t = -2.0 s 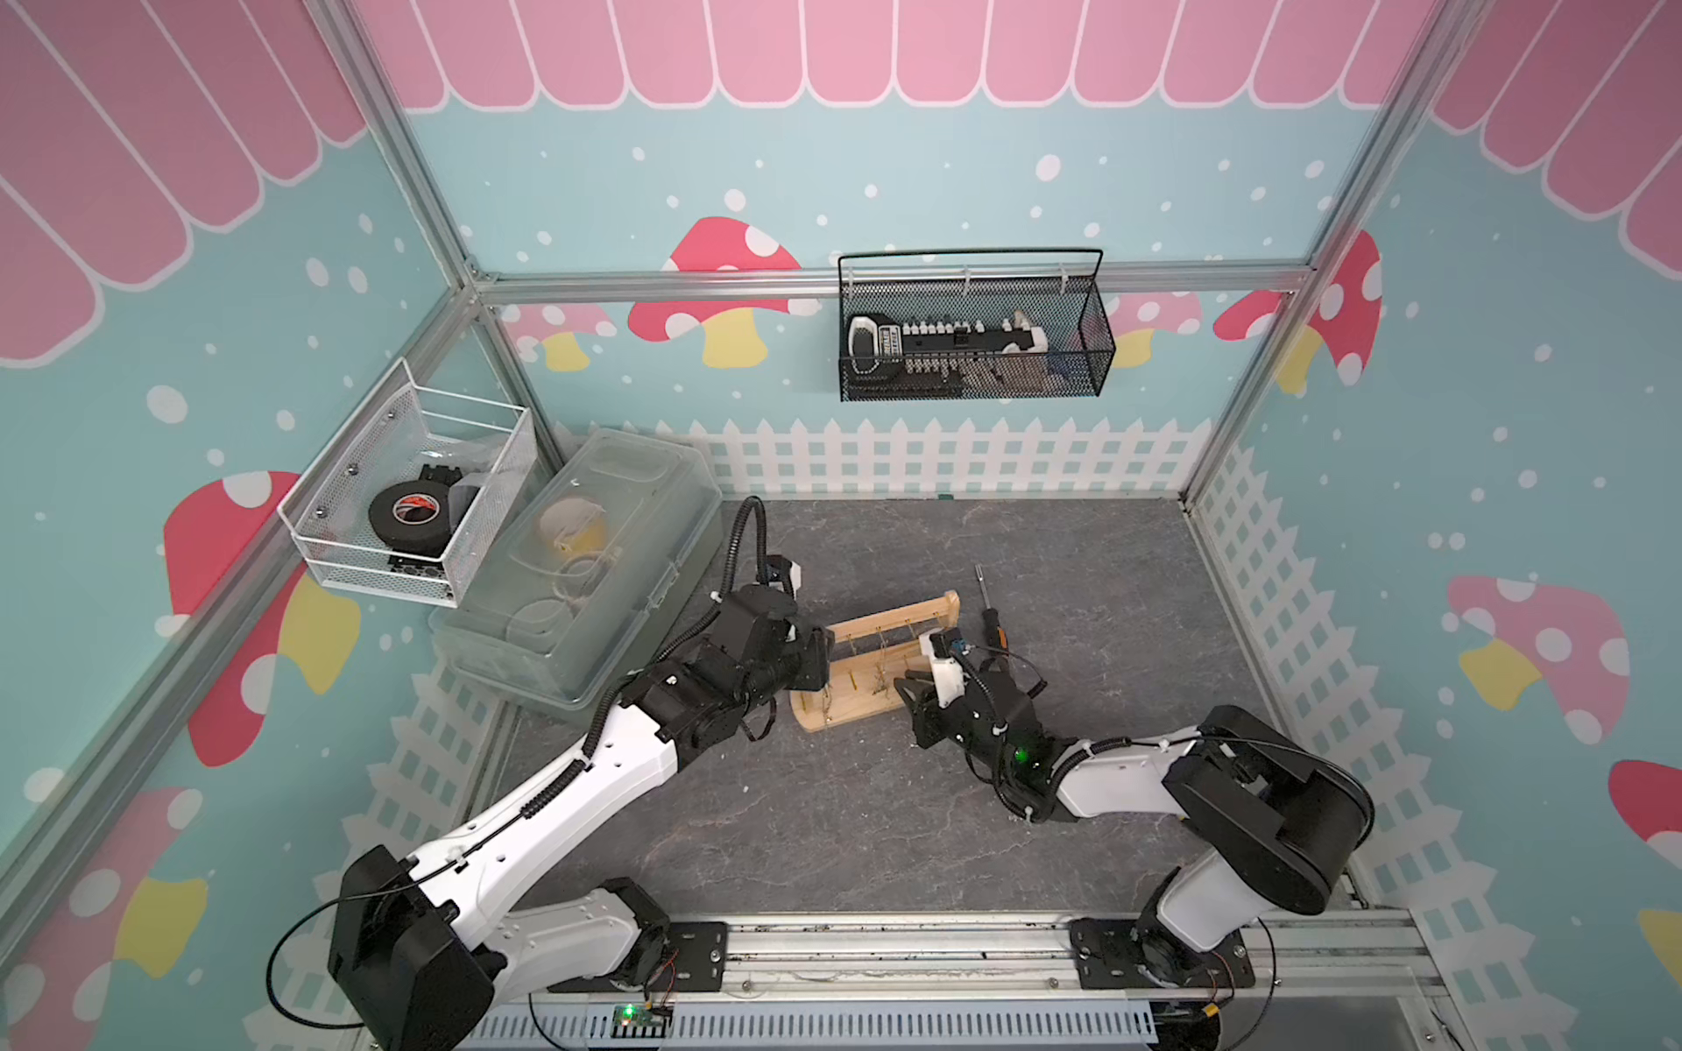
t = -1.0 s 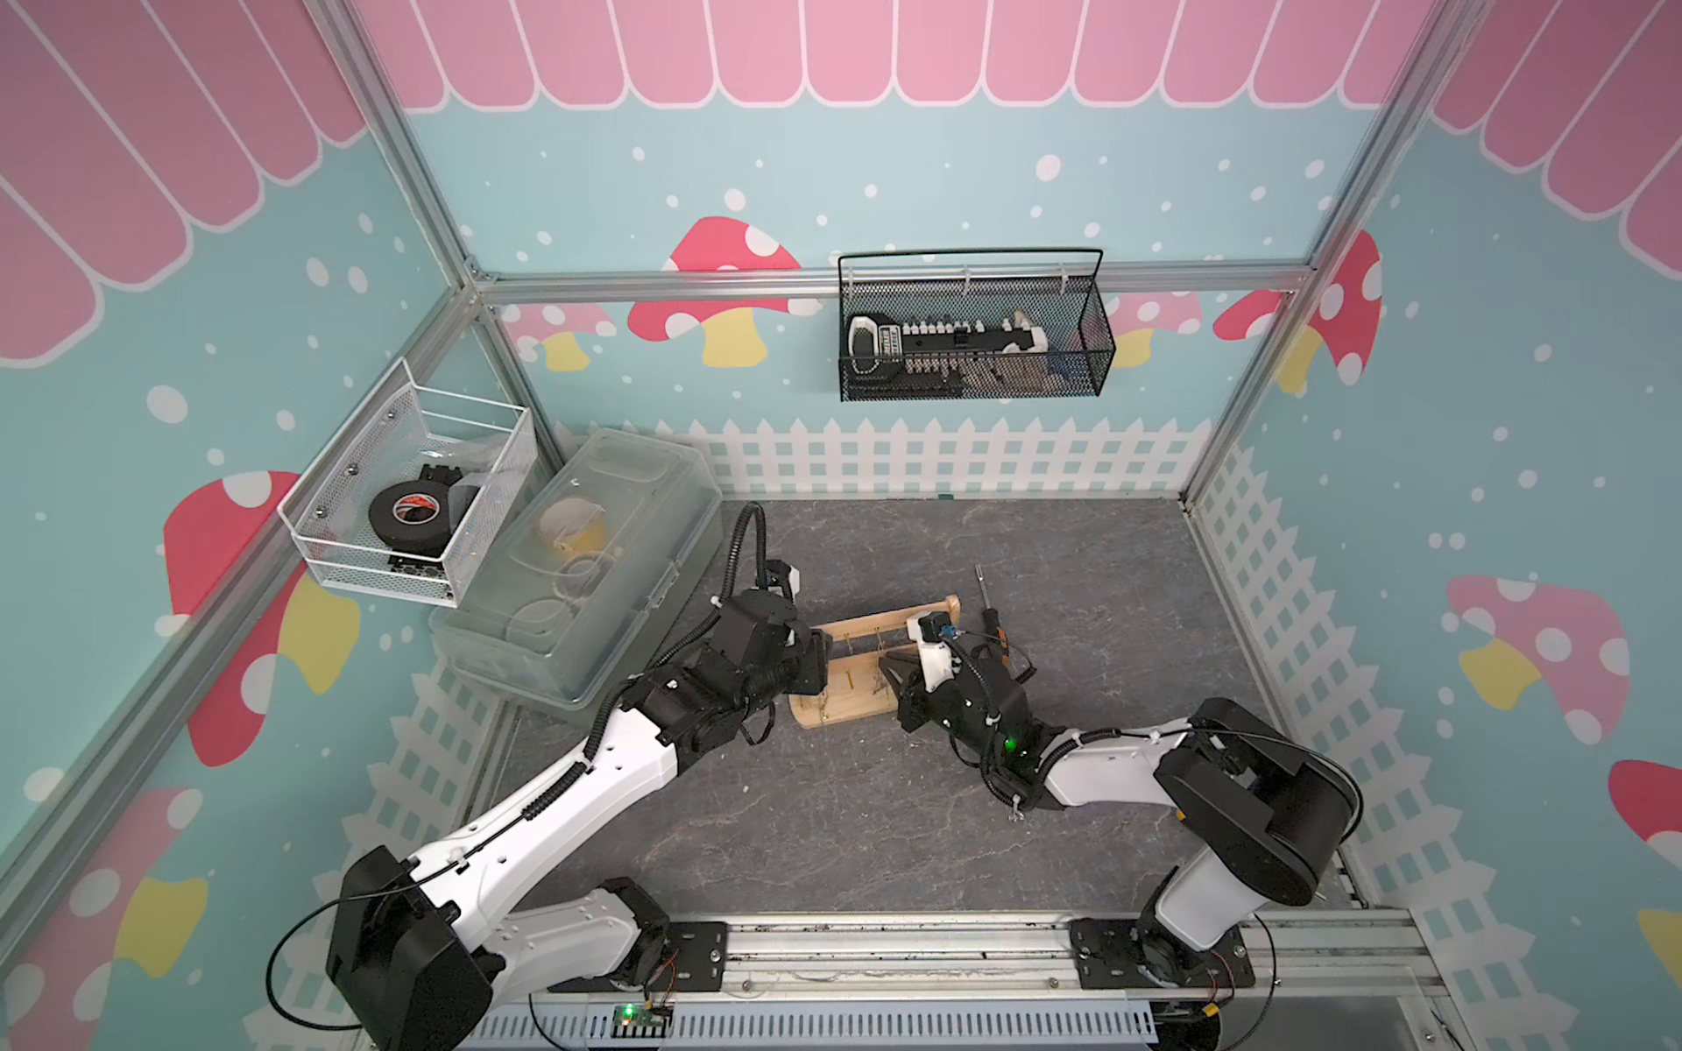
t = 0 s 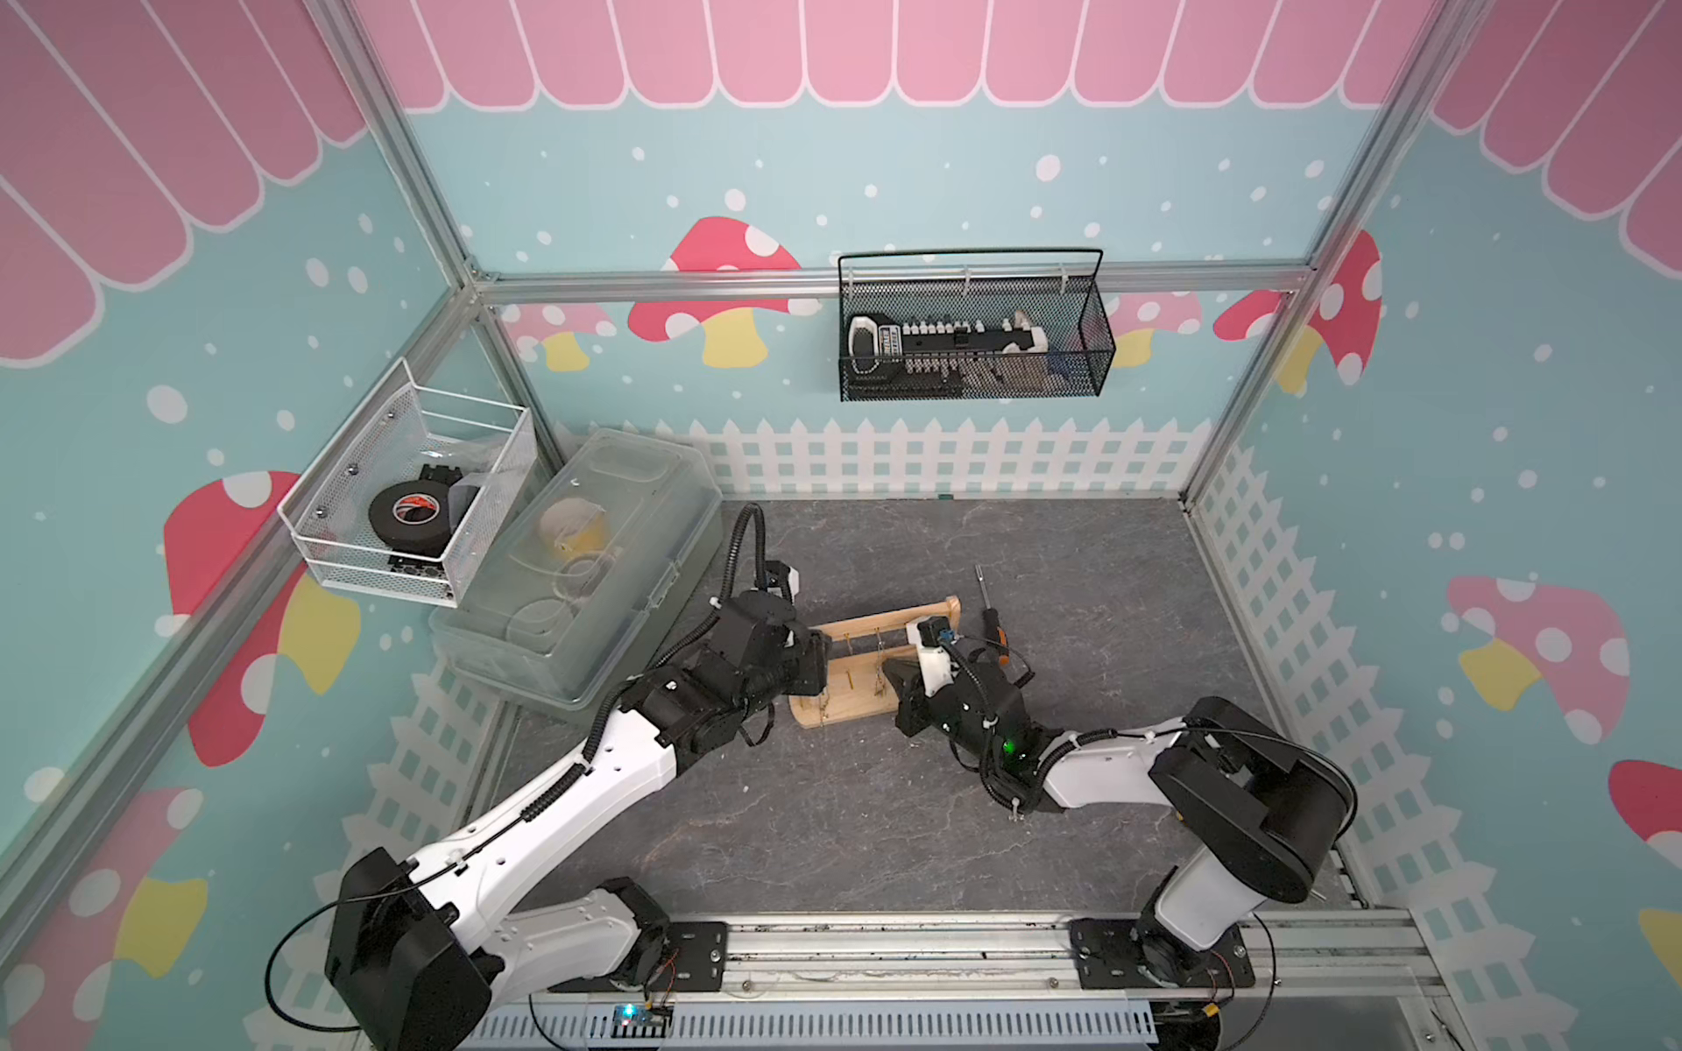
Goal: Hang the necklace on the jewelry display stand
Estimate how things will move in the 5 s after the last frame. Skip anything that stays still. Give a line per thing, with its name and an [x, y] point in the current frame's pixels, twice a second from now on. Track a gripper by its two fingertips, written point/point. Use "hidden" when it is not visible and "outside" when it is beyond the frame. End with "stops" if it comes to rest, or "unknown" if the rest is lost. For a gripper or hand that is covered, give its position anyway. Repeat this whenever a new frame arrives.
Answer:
robot's left gripper: [797, 641]/[830, 642] [797, 641]/[830, 642] [797, 641]/[830, 642] [797, 641]/[830, 642] [796, 645]/[832, 646] [806, 649]/[848, 656] [893, 784]/[928, 805] [908, 784]/[942, 802] [890, 768]/[925, 783] [884, 772]/[918, 787] [877, 762]/[911, 776]
robot's right gripper: [884, 665]/[885, 665] [885, 669]/[886, 668] [884, 670]/[887, 669] [884, 671]/[890, 668] [894, 671]/[908, 664] [949, 681]/[974, 673] [1027, 750]/[1051, 750] [1041, 782]/[1057, 783] stops

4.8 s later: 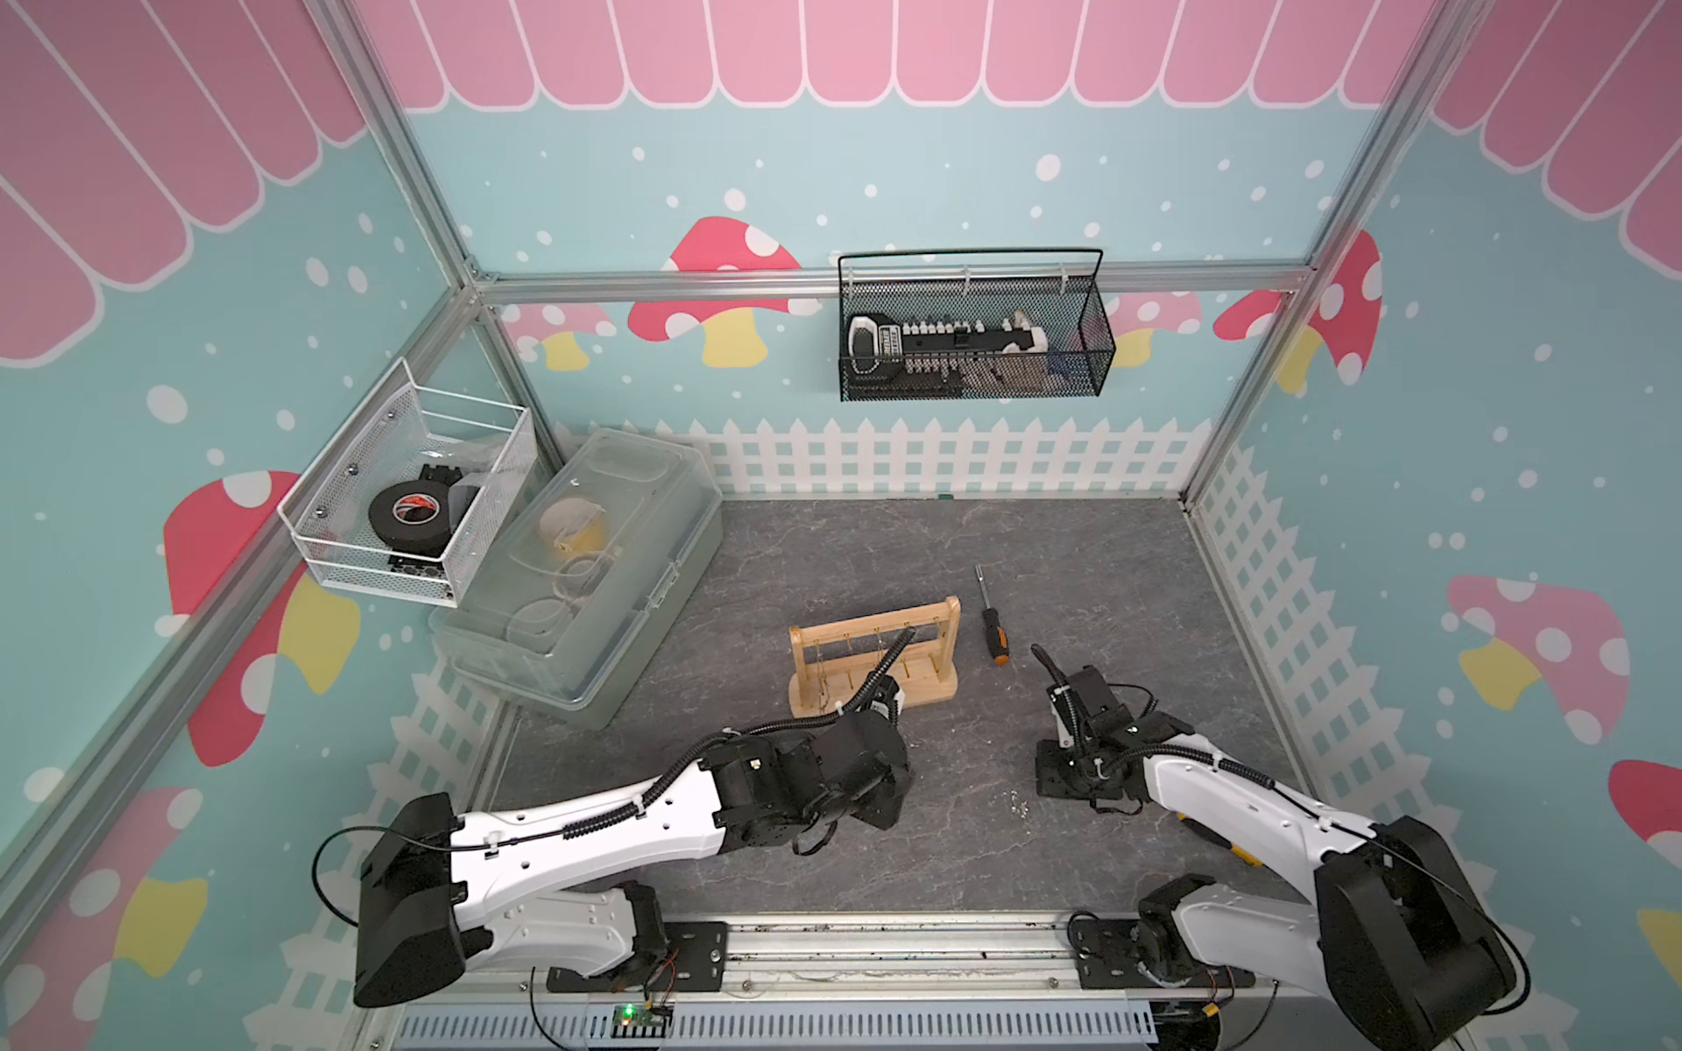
thin silver necklace: [1017, 804] [1031, 792] [1044, 774] [1037, 733] [1022, 721] [995, 728] [983, 737] [984, 751] [966, 744] [949, 737] [917, 704]
robot's left gripper: [878, 764]/[912, 778] [877, 763]/[911, 777] [918, 738]/[952, 755] [974, 728]/[1006, 749] [993, 717]/[1017, 732] [972, 720]/[995, 739] [985, 726]/[999, 741] [989, 734]/[989, 735] [986, 744]/[987, 745] [952, 719]/[953, 720] [906, 675]/[906, 676]
robot's right gripper: [1050, 779]/[1051, 779] [1052, 768]/[1053, 769] [1052, 729]/[1053, 729] [1050, 700]/[1051, 700] [1037, 694]/[1038, 694] [1004, 707]/[1004, 706] [985, 704]/[986, 704] [981, 701]/[982, 700] [972, 702]/[987, 697] [979, 692]/[997, 685] [943, 692]/[955, 681]

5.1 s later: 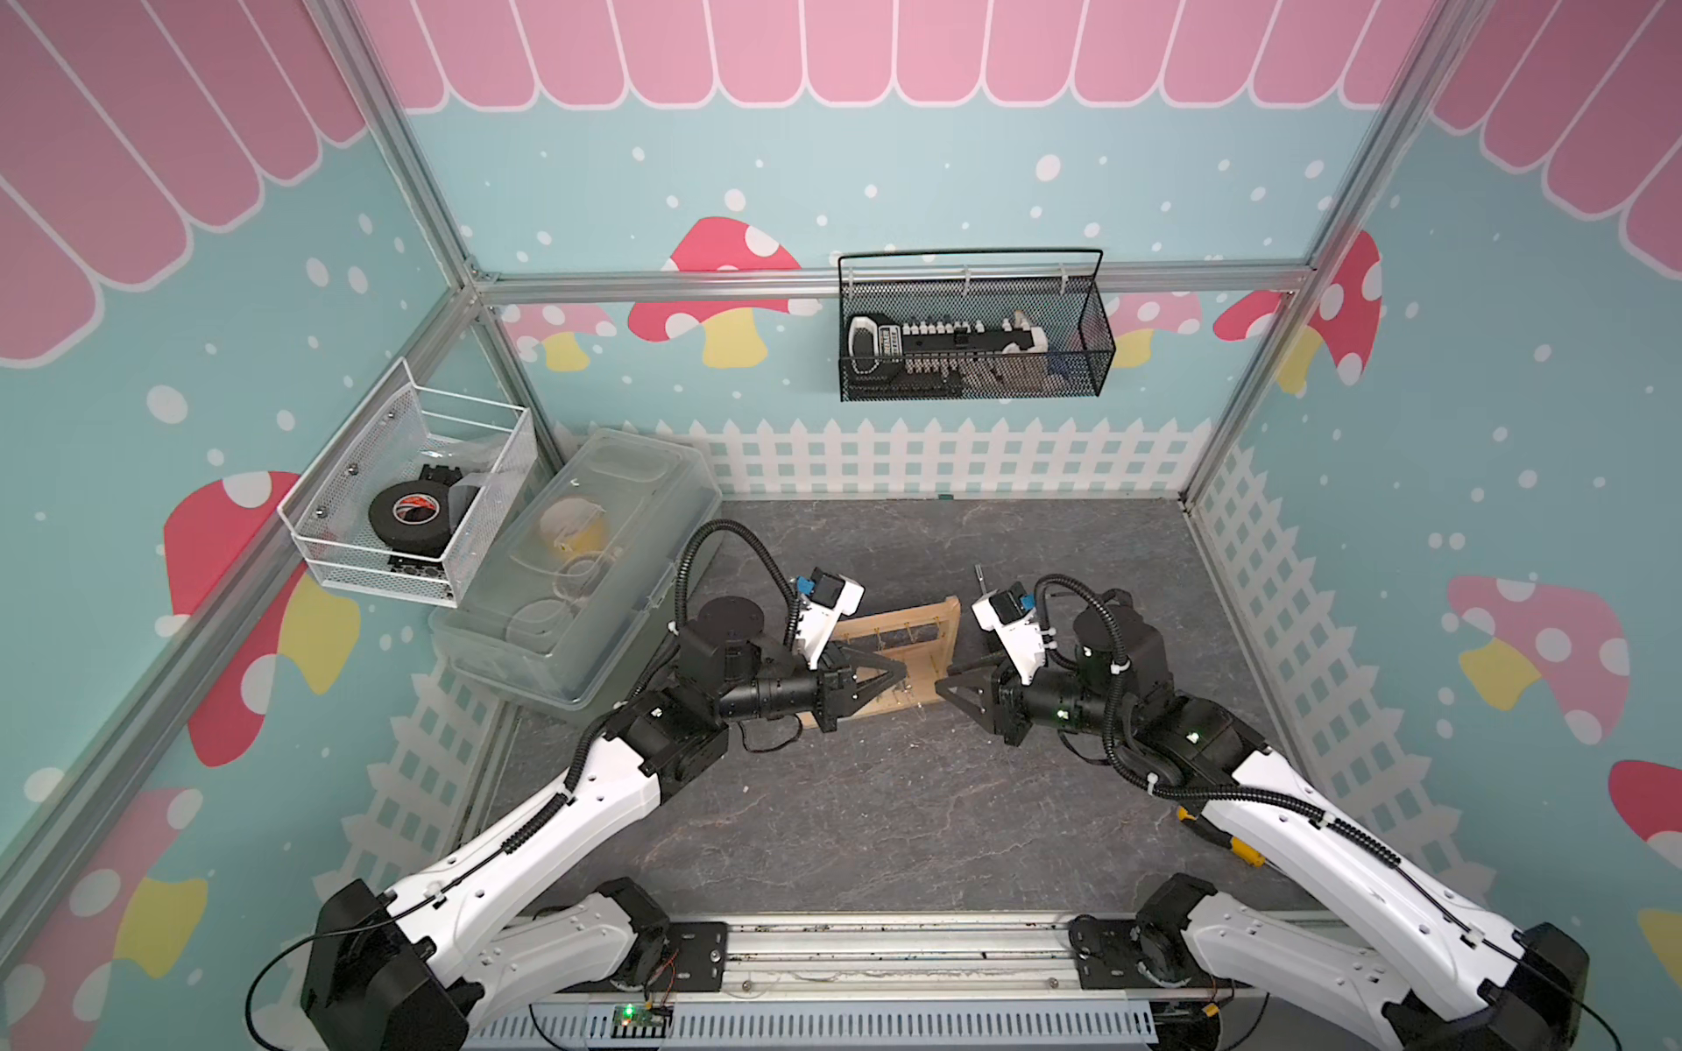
thin silver necklace: [912, 699] [911, 688] [910, 699] [915, 741] [915, 741] [915, 741] hidden hidden hidden hidden hidden
robot's left gripper: [904, 673]/[904, 673] [909, 666]/[910, 667] [906, 653]/[908, 655] [892, 649]/[893, 649] [897, 738]/[908, 744] [887, 739]/[906, 748] [892, 735]/[910, 743] [904, 738]/[910, 741] [894, 741]/[905, 748] [904, 749]/[905, 750] [913, 736]/[914, 737]
robot's right gripper: [937, 685]/[947, 674] [920, 678]/[927, 666] [913, 684]/[919, 676] [930, 676]/[936, 671] [975, 665]/[983, 662] stops

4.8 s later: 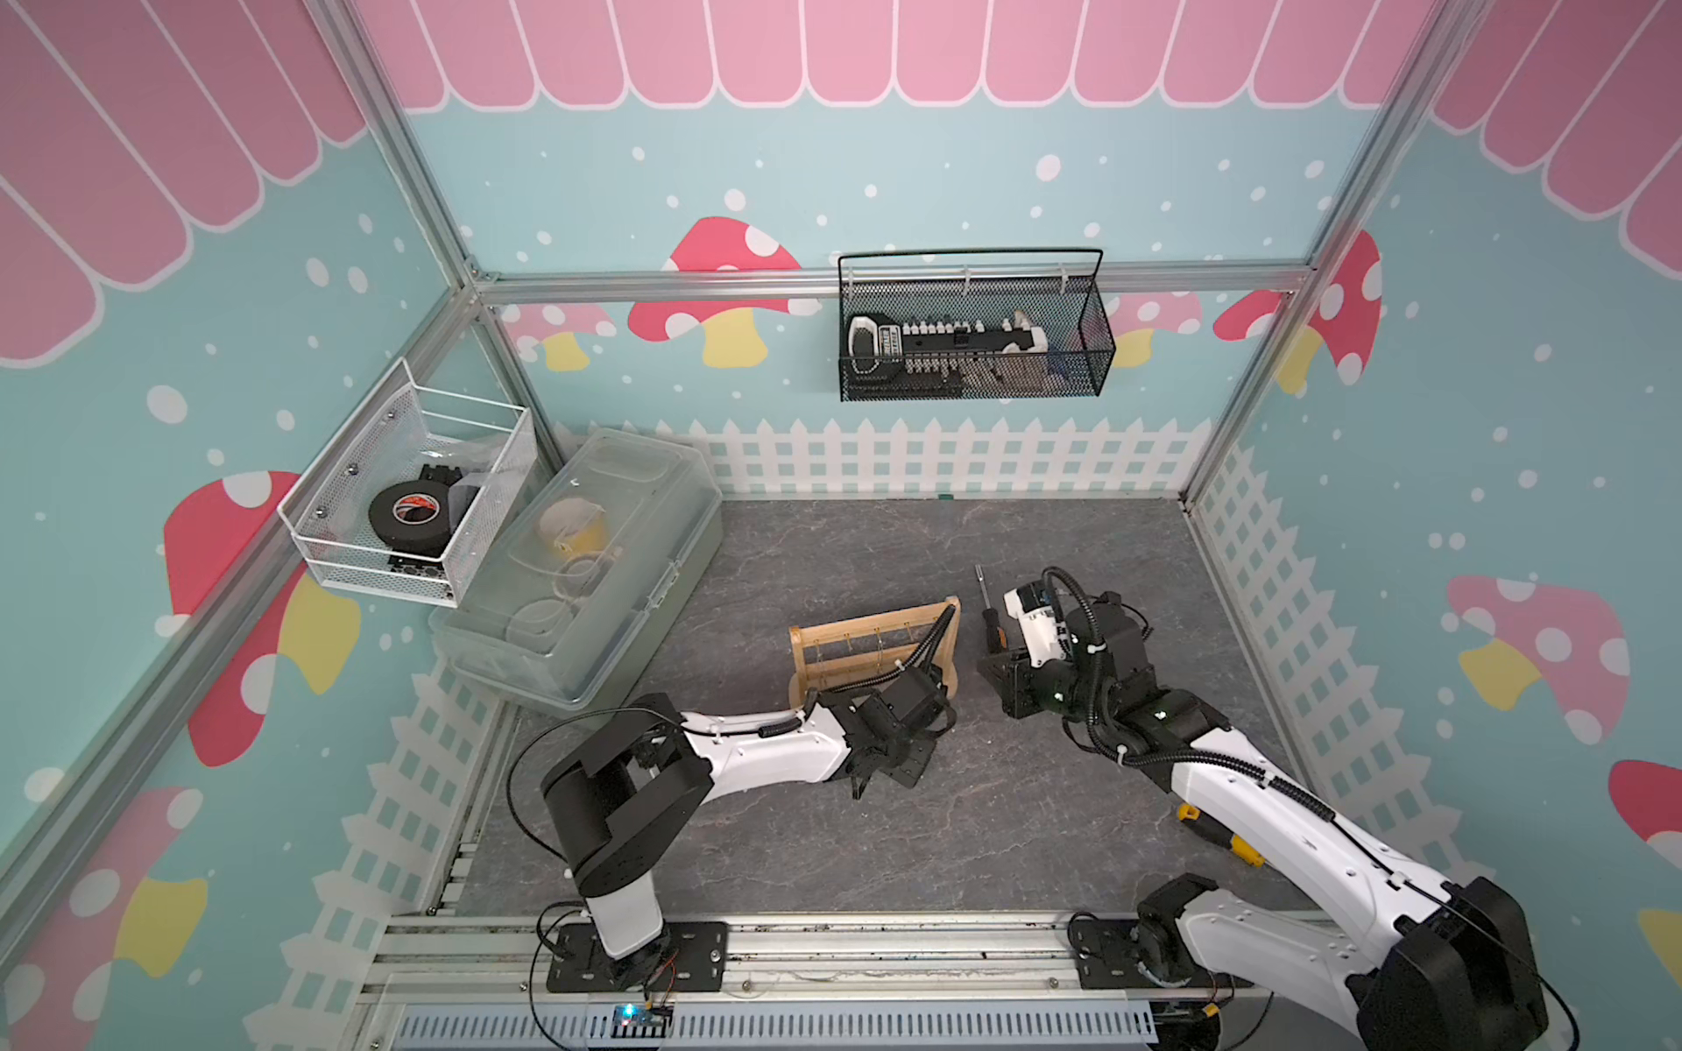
robot's left gripper: [909, 746]/[910, 747] [902, 741]/[916, 750] [907, 747]/[917, 754] [915, 754]/[916, 755] [921, 737]/[922, 737] [928, 700]/[929, 700] [929, 653]/[930, 654] stops
robot's right gripper: [978, 664]/[984, 663] [978, 664]/[984, 663] [979, 664]/[985, 662] [979, 664]/[985, 663] [979, 664]/[985, 663] [972, 678]/[978, 676] [947, 683]/[953, 677] [932, 681]/[938, 673] [917, 696]/[927, 678] [911, 692]/[920, 673] [910, 693]/[913, 686]

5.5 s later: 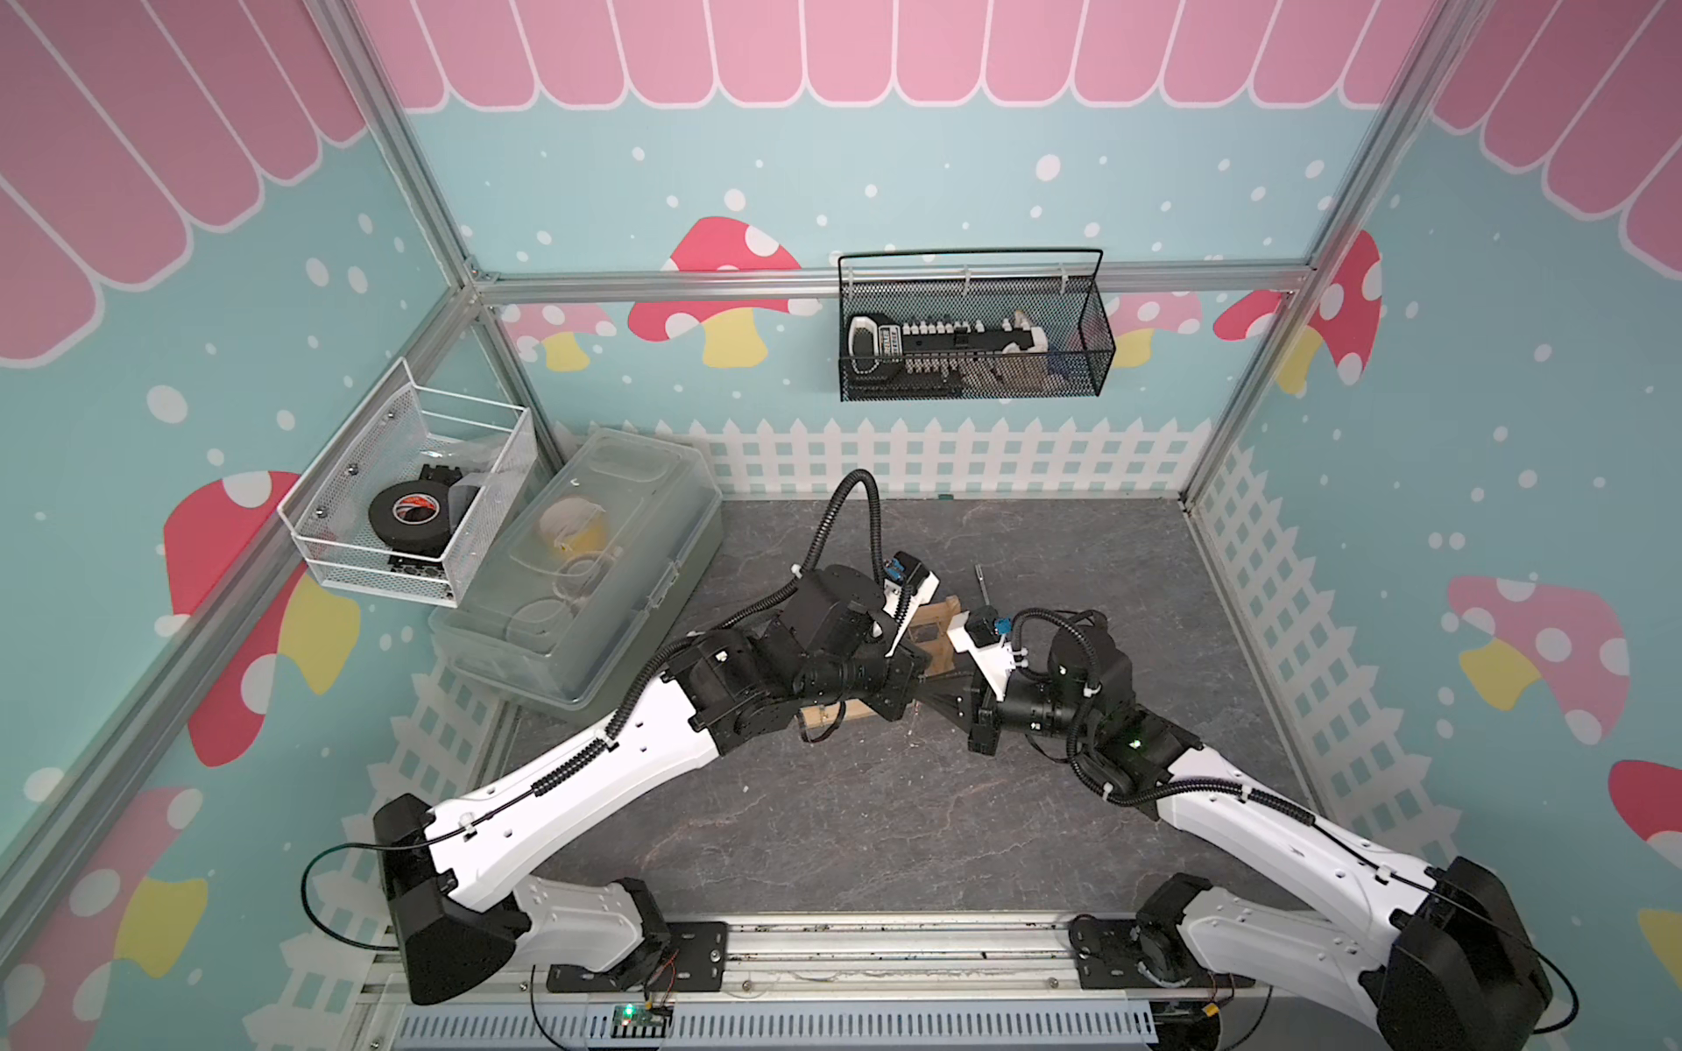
thin silver necklace: [915, 717] [910, 706] [903, 694] [907, 700] [928, 718] [937, 710] [939, 704] [941, 699] stops
robot's left gripper: [927, 660]/[928, 660] [918, 650]/[919, 651] [883, 646]/[911, 661] [874, 672]/[895, 684] [913, 682]/[937, 698] [921, 663]/[946, 678] [930, 660]/[954, 675] [931, 652]/[956, 668] stops
robot's right gripper: [911, 690]/[912, 689] [910, 690]/[911, 689] [913, 682]/[914, 681] [935, 648]/[935, 648] [944, 640]/[944, 640] stops

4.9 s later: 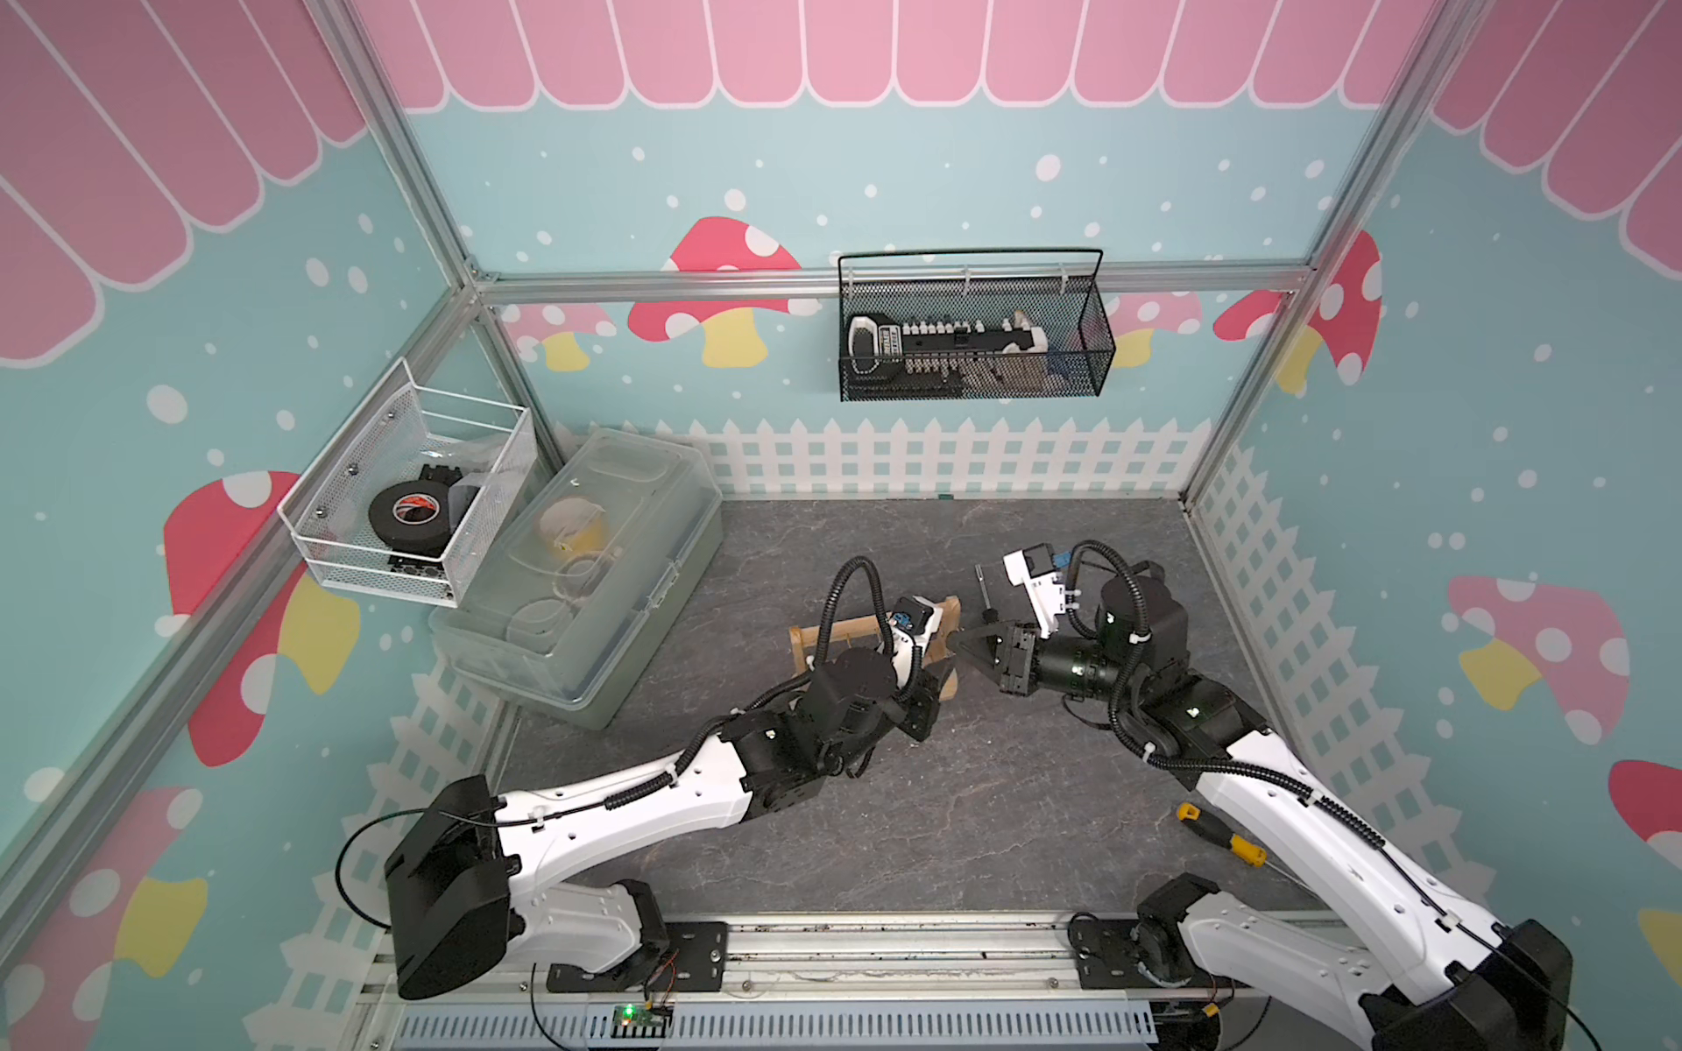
robot's left gripper: [932, 649]/[954, 662] [935, 649]/[946, 656] [934, 647]/[935, 648] [936, 638]/[937, 638] [937, 626]/[938, 627] [941, 621]/[943, 622] [943, 617]/[944, 617] [940, 624]/[945, 627] [933, 619]/[944, 626] [931, 618]/[948, 626] [938, 607]/[952, 613]

